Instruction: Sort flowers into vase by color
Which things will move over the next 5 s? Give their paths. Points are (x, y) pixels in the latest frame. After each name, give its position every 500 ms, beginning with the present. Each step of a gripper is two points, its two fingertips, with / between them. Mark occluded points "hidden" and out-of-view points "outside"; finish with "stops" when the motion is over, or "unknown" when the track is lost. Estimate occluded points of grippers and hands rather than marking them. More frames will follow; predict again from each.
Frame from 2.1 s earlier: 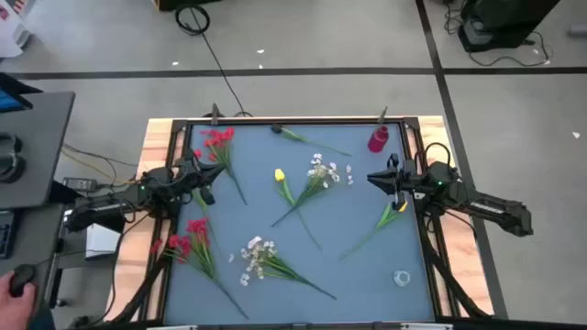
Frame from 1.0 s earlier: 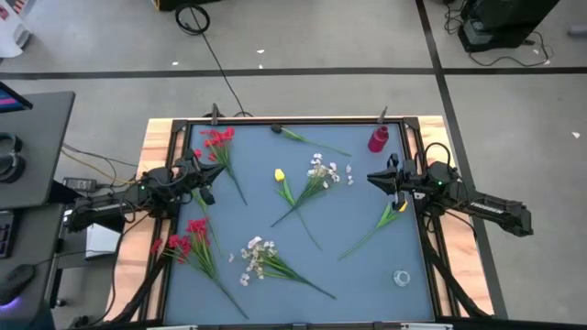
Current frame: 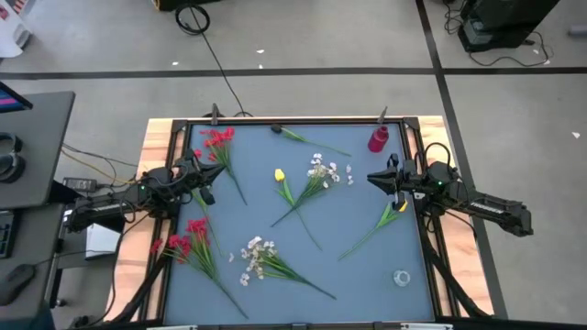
robot's left gripper: (226, 167)/(226, 167) (226, 167)/(226, 167) (221, 159)/(222, 159) (221, 159)/(222, 159) (220, 157)/(221, 158) (219, 155)/(219, 156) (219, 155)/(219, 156) (219, 154)/(221, 159) (222, 156)/(226, 163) (232, 153)/(236, 161) (232, 157)/(237, 164)
robot's right gripper: (368, 178)/(367, 175) (367, 178)/(367, 175) (367, 178)/(367, 175) (367, 178)/(367, 175) (368, 178)/(367, 175) (368, 178)/(367, 175) (368, 178)/(367, 175) (368, 178)/(367, 175) (377, 155)/(377, 154) (367, 154)/(367, 154) (337, 149)/(338, 149)

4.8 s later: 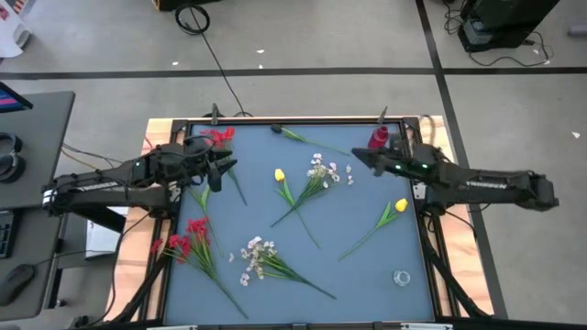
black tulip: (299, 138) (299, 138) (299, 138) (299, 138) (299, 138) (299, 137) (300, 136) (301, 136) (293, 130) (285, 125) (279, 122)
robot's left gripper: (232, 154)/(237, 162) (233, 160)/(239, 167) (242, 159)/(248, 164) (244, 159)/(250, 163) (240, 163)/(247, 166) (237, 161)/(244, 164) (234, 156)/(242, 158) (233, 155)/(241, 157) (241, 149)/(248, 151) (259, 131)/(263, 136) (283, 128)/(287, 137)
robot's right gripper: (350, 150)/(350, 149) (328, 162)/(330, 161) (321, 161)/(323, 158) (316, 157)/(323, 150) (318, 145)/(323, 139) (329, 146)/(334, 140) (324, 149)/(328, 143) (325, 151)/(325, 150) (304, 132)/(304, 132) (296, 141)/(296, 141) (292, 156)/(292, 156)

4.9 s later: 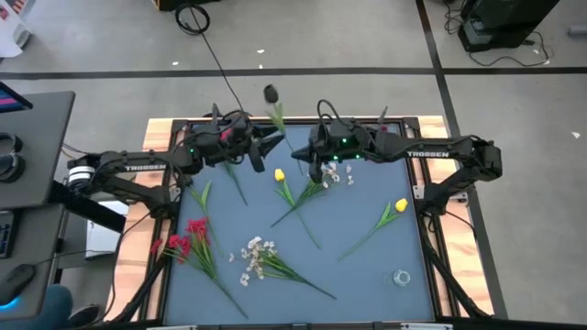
black tulip: (279, 120) (281, 128) (283, 136) (289, 146) (290, 143) (301, 135) (340, 115) (369, 99) (393, 84) (394, 90) (391, 101)
robot's left gripper: (280, 127)/(284, 136) (287, 135)/(287, 136) (288, 148)/(288, 148) (291, 159)/(291, 159) (291, 156)/(291, 158) (265, 141)/(268, 155) (241, 133)/(244, 149) stops
robot's right gripper: (292, 156)/(292, 156) (292, 156)/(293, 152) (294, 147)/(295, 138) (284, 149)/(285, 140) (285, 150)/(285, 149) (295, 138)/(296, 138) (335, 119)/(336, 119) (375, 96)/(375, 95) (387, 86)/(388, 86) (388, 91)/(389, 90) (384, 104)/(387, 103)

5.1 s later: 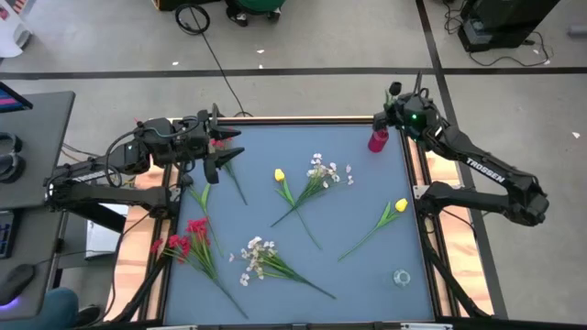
robot's right gripper: (384, 106)/(389, 105) (388, 115)/(396, 113) (384, 134)/(395, 134) (363, 145)/(373, 146) (326, 169)/(337, 173) (294, 197)/(303, 201) (274, 213)/(282, 209) (254, 206)/(261, 201) (240, 200)/(246, 193) (237, 189)/(242, 182) (238, 191)/(244, 182)

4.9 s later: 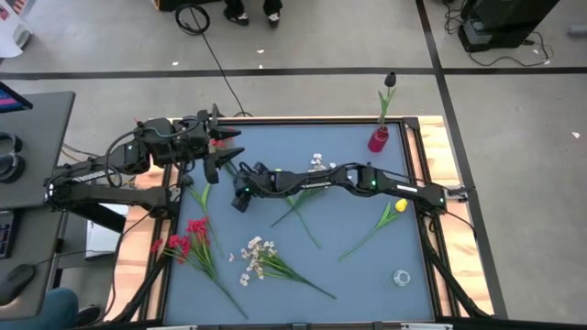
red flower bunch: (221, 154) (222, 161) (223, 168) (227, 171) (227, 171) (227, 171) (227, 171) (227, 171) (230, 170) (246, 164) (263, 158)
robot's left gripper: (241, 133)/(244, 149) (241, 133)/(244, 149) (241, 133)/(244, 149) (242, 131)/(245, 147) (236, 122)/(242, 137) (236, 148)/(240, 161) (244, 164)/(242, 177) (244, 176)/(241, 188) (244, 178)/(242, 183) (242, 170)/(242, 170) (256, 164)/(255, 165)
robot's right gripper: (236, 191)/(242, 182) (247, 188)/(247, 188) (266, 189)/(266, 189) (262, 193)/(268, 185) (258, 182)/(267, 171) (271, 177)/(279, 165) (298, 176)/(307, 165) (312, 187)/(321, 177) (314, 193)/(322, 183) (318, 185)/(325, 177) (312, 183)/(315, 180)

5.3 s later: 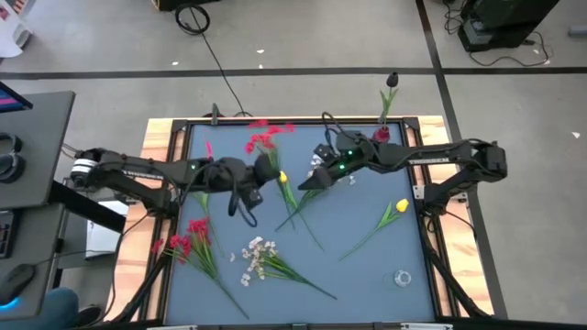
red flower bunch: (272, 155) (278, 151) (279, 152) (280, 152) (283, 153) (283, 154) (293, 138) (334, 108) (381, 92) (399, 89) (400, 88)
robot's left gripper: (279, 175)/(279, 175) (286, 173)/(286, 174) (287, 176)/(287, 176) (287, 176)/(287, 176) (290, 176)/(290, 176) (292, 177)/(291, 179) (279, 159)/(279, 173) (264, 143)/(264, 156) (257, 133)/(257, 144) (255, 142)/(257, 152) (254, 140)/(257, 150)
robot's right gripper: (298, 188)/(300, 187) (290, 190)/(291, 190) (288, 189)/(289, 188) (287, 185)/(287, 185) (286, 187)/(286, 187) (286, 187)/(286, 187) (288, 170)/(288, 170) (314, 135)/(314, 135) (377, 107)/(377, 107) (390, 103)/(390, 103) (389, 103)/(390, 102)

